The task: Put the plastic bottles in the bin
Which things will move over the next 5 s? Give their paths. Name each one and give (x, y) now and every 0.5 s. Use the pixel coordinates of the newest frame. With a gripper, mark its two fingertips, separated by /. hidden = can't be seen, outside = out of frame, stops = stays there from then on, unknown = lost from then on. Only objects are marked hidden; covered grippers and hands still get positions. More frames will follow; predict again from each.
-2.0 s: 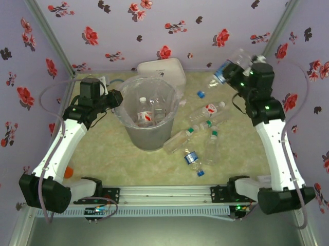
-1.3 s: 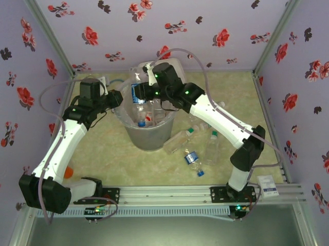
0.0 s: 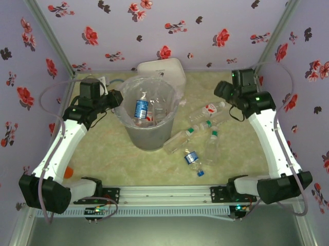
clear bottle with green cap: (212, 149) (212, 149) (212, 149) (216, 142) (213, 124) (203, 101) (158, 102) (148, 112) (150, 113) (149, 116) (146, 118)
robot's right gripper: (220, 90)/(235, 98) (211, 133)/(224, 137) (207, 135)/(217, 137) (213, 129)/(220, 131) (224, 105)/(231, 108) (209, 75)/(216, 78) (142, 74)/(149, 73) (136, 102)/(142, 99) (143, 103)/(156, 97) (142, 118)/(147, 115) (138, 108)/(148, 104)

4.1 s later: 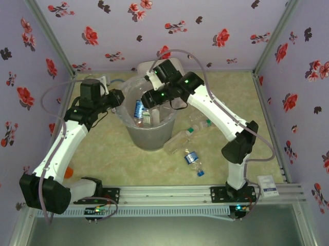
clear bottle with green cap: (151, 114) (148, 116) (146, 118) stops
red-label bottle: (206, 112) (206, 112) (206, 112) (206, 112) (206, 112) (205, 112) (204, 109) (203, 107) stops
robot's right gripper: (145, 103)/(155, 98) (141, 118)/(146, 115) (140, 102)/(151, 98) (192, 81)/(208, 86) (225, 100)/(240, 115) (226, 113)/(238, 127) (222, 114)/(232, 127) (222, 113)/(231, 127) (222, 117)/(230, 128) (225, 114)/(235, 129) (220, 114)/(226, 130)

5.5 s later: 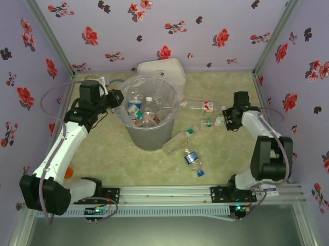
white-capped bottle with green neck band: (217, 121) (197, 118) (177, 114) (157, 110) (155, 108) (154, 107) stops
red-label bottle: (203, 107) (203, 107) (203, 107) (203, 107) (203, 107) (203, 107) (203, 107) (203, 106) (205, 105) (215, 85) (194, 72)
robot's right gripper: (226, 117)/(228, 126) (238, 76)/(243, 84) (153, 68)/(163, 66) (147, 104)/(158, 97) (156, 85)/(177, 77) (230, 89)/(240, 105) (222, 93)/(226, 111) (214, 98)/(216, 114) (213, 102)/(214, 110) (231, 83)/(233, 90) (198, 48)/(206, 50)

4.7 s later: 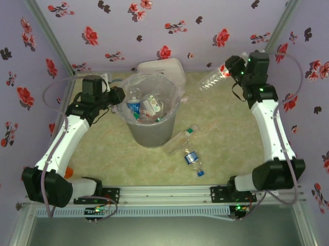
red-label bottle: (221, 73) (175, 72) (159, 86) (155, 92) (156, 96) stops
small blue-label bottle: (193, 160) (193, 160) (193, 160) (193, 160) (193, 160) (193, 160) (193, 160) (193, 160) (193, 160) (195, 158) (198, 153)
robot's right gripper: (230, 61)/(235, 68) (172, 56)/(179, 54) (150, 78)/(157, 73) (140, 87)/(150, 78) (152, 98)/(164, 87) (153, 94)/(163, 87) (146, 94)/(158, 88) (182, 86)/(200, 85) (194, 145)/(208, 145) (183, 155)/(199, 155) (193, 148)/(202, 148)

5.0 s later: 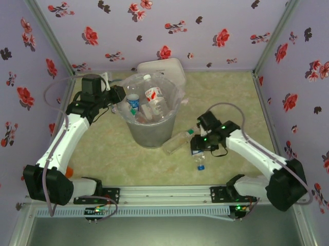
grey bin with plastic liner: (150, 109) (150, 109) (150, 109) (150, 109) (150, 109) (150, 109) (150, 109) (151, 109) (156, 110) (168, 111) (178, 112)
large blue-label bottle: (133, 100) (133, 100) (133, 100) (133, 100) (133, 100) (133, 100) (133, 100) (134, 100) (139, 100) (152, 101) (162, 101)
clear bottle with green cap: (141, 118) (141, 118) (141, 118) (140, 118) (140, 118) (140, 118) (140, 118) (141, 118) (146, 118) (157, 118) (167, 118)
red-label bottle: (155, 97) (155, 97) (153, 98) (147, 101) (147, 101) (147, 100) (147, 100) (147, 100) (153, 101) (166, 102) (177, 103)
small blue-label bottle: (198, 153) (196, 96) (163, 88) (161, 99) (161, 99) (161, 98) (161, 98) (162, 98) (168, 100) (181, 102) (192, 104)
white-capped bottle with green neck band: (179, 140) (179, 140) (179, 140) (179, 140) (179, 140) (179, 140) (180, 141) (191, 131) (201, 114) (186, 110) (173, 106)
robot's left gripper: (121, 89)/(123, 88) (121, 89)/(123, 88) (121, 89)/(123, 88) (121, 89)/(123, 88) (121, 89)/(123, 88) (121, 89)/(123, 88) (121, 89)/(123, 88) (121, 89)/(123, 88) (129, 88)/(131, 87) (152, 87)/(154, 86) (154, 87)/(156, 86)
robot's right gripper: (194, 148)/(202, 148) (196, 80)/(205, 80) (158, 85)/(167, 83) (152, 89)/(168, 86) (202, 98)/(215, 104) (198, 121)/(208, 131) (186, 127)/(196, 137) (198, 123)/(203, 127) (232, 70)/(238, 74) (169, 67)/(176, 67) (165, 82)/(172, 81)

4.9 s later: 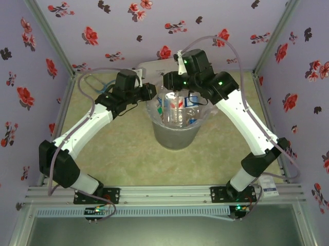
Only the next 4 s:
white-capped bottle with green neck band: (174, 106) (168, 106) (164, 107) stops
robot's left gripper: (154, 87)/(155, 86) (148, 78)/(157, 77) (123, 74)/(133, 71) (96, 91)/(115, 85) (83, 119)/(101, 112) (83, 118)/(100, 112) (84, 115)/(102, 111) stops
robot's right gripper: (165, 81)/(172, 80) (163, 86)/(175, 86) (160, 91)/(169, 89) (168, 84)/(185, 83) (234, 103)/(254, 111) (230, 116)/(248, 123) (226, 115)/(244, 120) stops

